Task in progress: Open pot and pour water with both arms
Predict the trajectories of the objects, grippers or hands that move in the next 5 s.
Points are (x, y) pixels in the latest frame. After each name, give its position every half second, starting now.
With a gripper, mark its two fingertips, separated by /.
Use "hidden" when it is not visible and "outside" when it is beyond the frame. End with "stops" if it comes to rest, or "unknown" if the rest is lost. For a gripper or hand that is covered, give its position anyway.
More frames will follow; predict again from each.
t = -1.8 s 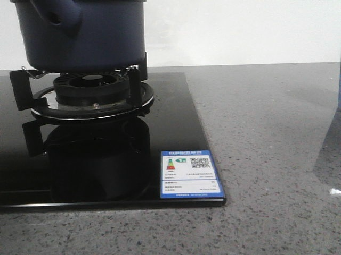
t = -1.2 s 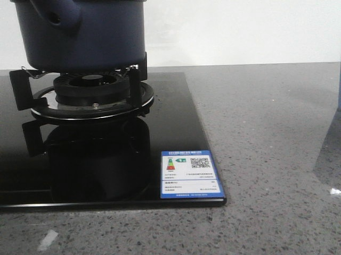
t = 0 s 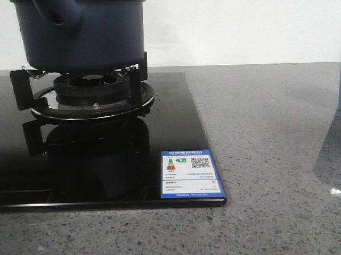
light blue ribbed cup: (340, 85) (340, 85) (340, 85) (340, 85) (340, 85) (340, 85) (340, 85) hidden hidden (339, 45) hidden

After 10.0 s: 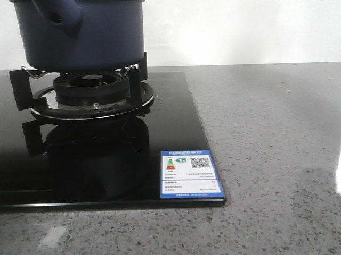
right gripper: outside outside (311, 66)/(339, 58) (311, 70)/(339, 62) (312, 72)/(339, 63) (322, 53)/(340, 48) outside outside outside outside outside

